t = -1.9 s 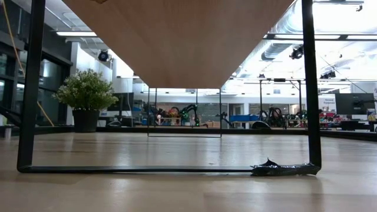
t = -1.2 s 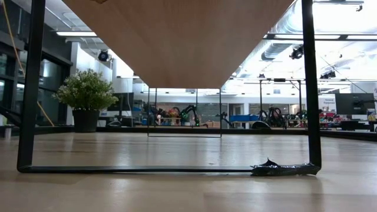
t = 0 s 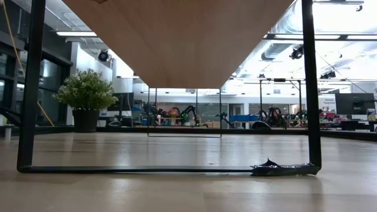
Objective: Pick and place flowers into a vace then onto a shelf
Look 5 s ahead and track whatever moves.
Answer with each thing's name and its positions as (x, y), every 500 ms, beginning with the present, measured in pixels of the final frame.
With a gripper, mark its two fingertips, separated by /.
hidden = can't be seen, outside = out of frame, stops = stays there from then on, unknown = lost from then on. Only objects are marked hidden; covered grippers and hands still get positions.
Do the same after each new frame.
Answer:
robot's left gripper: outside outside outside (33, 23)/outside (77, 25)/(91, 12) (90, 32)/(106, 28) (73, 35)/(88, 27) (76, 56)/(89, 46) (81, 66)/(94, 53) (84, 75)/(95, 62) (81, 65)/(86, 50)

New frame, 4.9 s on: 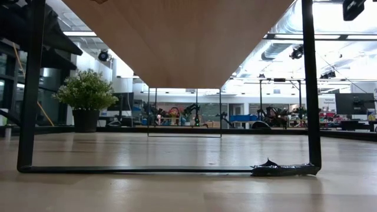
robot's left gripper: (81, 66)/(88, 51) (85, 65)/(87, 43) (91, 71)/(91, 48) (91, 72)/(91, 49) (93, 81)/(93, 59) (97, 69)/(98, 48) (98, 66)/(97, 47) (99, 64)/(96, 48) (99, 62)/(97, 51) (102, 69)/(104, 58) (107, 75)/(109, 65)
robot's right gripper: outside outside outside outside (315, 6)/(315, 6) (317, 3)/(317, 3) (319, 0)/(319, 0) (320, 3)/(320, 3) (322, 8)/(322, 8) (310, 9)/(310, 9) (298, 28)/(298, 28)

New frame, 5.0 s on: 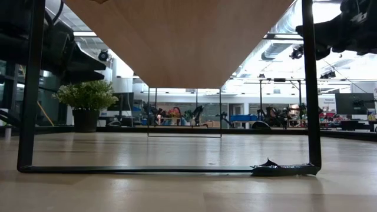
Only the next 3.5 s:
robot's right gripper: (298, 28)/(298, 28) (294, 36)/(294, 36) stops

